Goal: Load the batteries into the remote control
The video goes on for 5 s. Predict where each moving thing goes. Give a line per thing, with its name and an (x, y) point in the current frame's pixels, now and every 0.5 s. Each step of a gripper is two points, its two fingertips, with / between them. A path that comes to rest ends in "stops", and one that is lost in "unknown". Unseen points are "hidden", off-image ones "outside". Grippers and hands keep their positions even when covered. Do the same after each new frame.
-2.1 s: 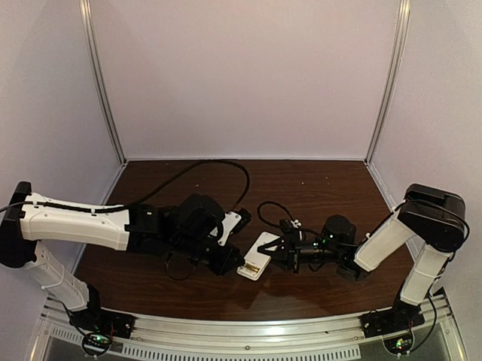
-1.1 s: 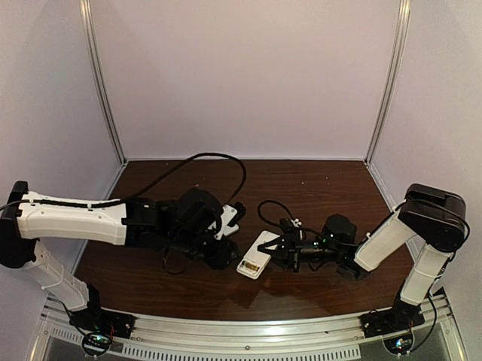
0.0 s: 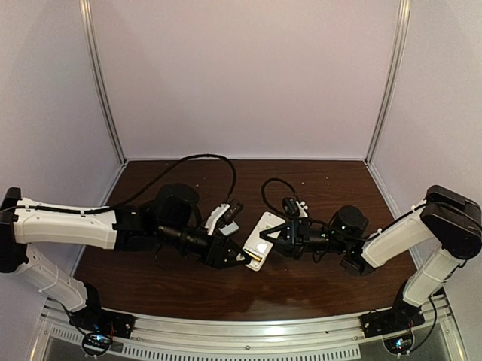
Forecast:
white remote control: (263, 241) (263, 242) (265, 239) (272, 231) (279, 233) (283, 236) (288, 237) (297, 229) (308, 217) stops
purple battery: hidden hidden (202, 254) (202, 254) (202, 254) (202, 254) (201, 254) (206, 255) (214, 258) (214, 261) (216, 262)
gold battery: (254, 256) (255, 258) (256, 255) (263, 246) (269, 250) (274, 253) (279, 253) (288, 245) (297, 233) stops
left gripper: (252, 260)/(252, 258) (252, 259)/(253, 257) (247, 254)/(248, 252) (215, 237)/(216, 235) (196, 259)/(200, 253) (199, 259)/(204, 253) (199, 257)/(205, 252) (204, 256)/(209, 252) (212, 260)/(216, 255) (203, 262)/(221, 252) (217, 223)/(227, 215)
right gripper: (260, 234)/(264, 240) (260, 235)/(264, 241) (262, 233)/(266, 238) (271, 224)/(275, 230) (276, 228)/(280, 232) (279, 231)/(283, 236) (284, 232)/(288, 237) (293, 225)/(297, 229) (303, 213)/(307, 218) stops

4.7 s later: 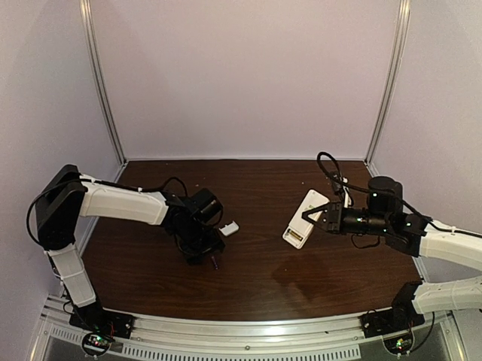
white remote control: (306, 220) (306, 220) (304, 222) (304, 226) (304, 227) (304, 229) (297, 236) (281, 241) (278, 240) stops
purple battery: (214, 262) (216, 262) (212, 263) (210, 264) (212, 264) (216, 262) (231, 254) (270, 242) (272, 249) (273, 254) (271, 257)
gold battery: (295, 235) (295, 236) (294, 238) (294, 241) (295, 242) (295, 244) (289, 251) (274, 256) (272, 255) stops
left gripper: (197, 262)/(223, 250) (221, 211)/(226, 206) (189, 254)/(212, 253) (195, 259)/(210, 261) (203, 263)/(214, 263) (213, 264)/(219, 263) (231, 257)/(234, 254) (270, 246)/(271, 242) (273, 253)/(274, 248) (275, 258)/(276, 254) (272, 260)/(274, 256)
right gripper: (302, 215)/(306, 220) (301, 215)/(305, 221) (300, 217)/(304, 223) (301, 221)/(304, 226) (301, 222)/(305, 226) (301, 224)/(305, 228) (294, 230)/(298, 235) (278, 235)/(282, 240) (275, 234)/(279, 239) stops

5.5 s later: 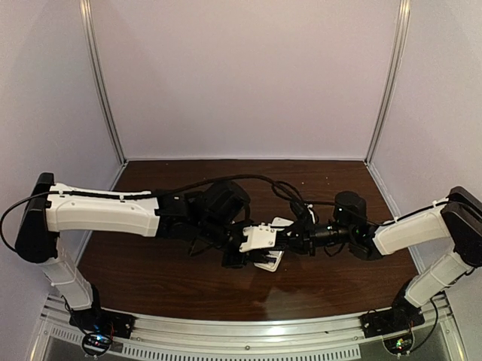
white remote control: (273, 244) (274, 247) (273, 245) (275, 240) (282, 226) (302, 225) (312, 224) stops
purple battery: (268, 259) (266, 263) (264, 262) (260, 259) (248, 252) (246, 251) (244, 251) (231, 252) hidden (229, 250) (232, 249)
gold battery: (267, 258) (267, 260) (266, 259) (270, 255) (279, 242) (298, 240) (307, 239) stops
left gripper: (270, 262)/(272, 258) (264, 266)/(268, 248) (250, 264)/(259, 228) (242, 260)/(242, 229) (229, 251)/(213, 227) (239, 253)/(241, 242) (242, 253)/(250, 248) (228, 257)/(235, 250) (222, 258)/(230, 253) (217, 257)/(233, 251) (215, 245)/(236, 236)
right gripper: (271, 238)/(275, 242) (271, 240)/(275, 244) (270, 239)/(274, 244) (271, 235)/(275, 240) (276, 224)/(280, 228) (297, 222)/(301, 226) (308, 220)/(312, 224) stops

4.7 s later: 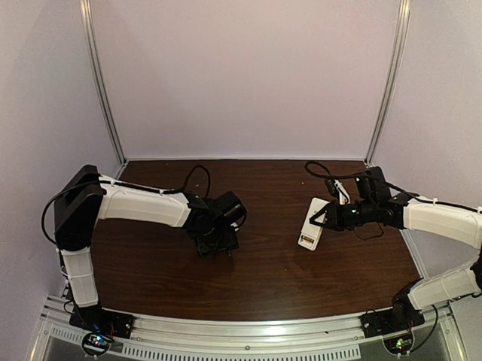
white remote control: (314, 224) (317, 223) (318, 226) (319, 226) (319, 226) (315, 228) (304, 229) (287, 232) (282, 230) stops
purple battery: (229, 250) (234, 247) (237, 247) (237, 247) (238, 247) (241, 243) (254, 231) (278, 231) (281, 242) (280, 243) (277, 245)
gold battery: (307, 239) (310, 238) (311, 241) (312, 241) (311, 241) (308, 242) (296, 242) (281, 246) hidden hidden hidden
left gripper: (214, 256)/(236, 247) (216, 236)/(235, 227) (212, 247)/(232, 249) (224, 245)/(240, 250) (232, 248)/(241, 250) (240, 247)/(244, 244) (255, 234)/(257, 230) (279, 235)/(281, 230) (282, 246)/(284, 242) (281, 248)/(283, 243) (278, 249)/(280, 245)
right gripper: (310, 220)/(313, 224) (313, 219)/(316, 223) (314, 222)/(318, 226) (316, 222)/(319, 226) (315, 222)/(319, 226) (312, 223)/(316, 227) (301, 224)/(304, 228) (284, 226)/(288, 230) (281, 224)/(285, 228) stops

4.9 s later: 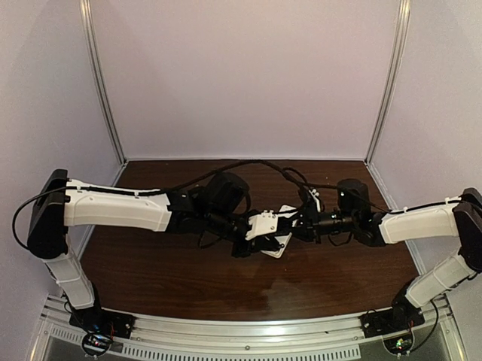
left gripper: (279, 249)/(280, 244) (277, 252)/(278, 247) (275, 252)/(275, 239) (271, 250)/(269, 226) (269, 249)/(265, 217) (271, 248)/(269, 233) (274, 248)/(275, 246) (279, 249)/(280, 246) stops

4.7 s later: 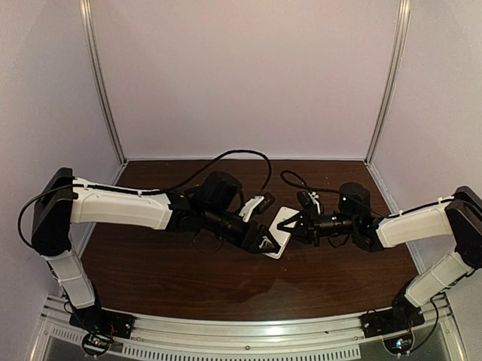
white remote control: (279, 233) (280, 231) (282, 228) (284, 223) (282, 221) (283, 220) (278, 220) (264, 238) (264, 243) (264, 241) (284, 228)
purple battery: (272, 250) (273, 249) (274, 245) (274, 241) hidden hidden hidden hidden hidden (243, 242) (262, 227)
gold battery: (272, 247) (274, 245) (275, 242) (275, 238) hidden hidden hidden hidden hidden (246, 241) (266, 227)
left gripper: (279, 250)/(280, 247) (277, 246)/(278, 244) (275, 242)/(276, 240) (275, 240)/(278, 233) (275, 241)/(287, 219) (278, 242)/(292, 228) (272, 240)/(285, 229) (260, 252)/(258, 241) (260, 256)/(258, 247) (257, 254)/(260, 235) (234, 235)/(240, 224)
right gripper: (277, 226)/(281, 231) (278, 224)/(282, 229) (279, 221)/(283, 225) (280, 217)/(284, 221) (280, 214)/(284, 220) (281, 214)/(285, 219) (280, 212)/(285, 222) (279, 219)/(287, 232) (273, 237)/(278, 243) (273, 238)/(277, 241) (294, 225)/(297, 230)

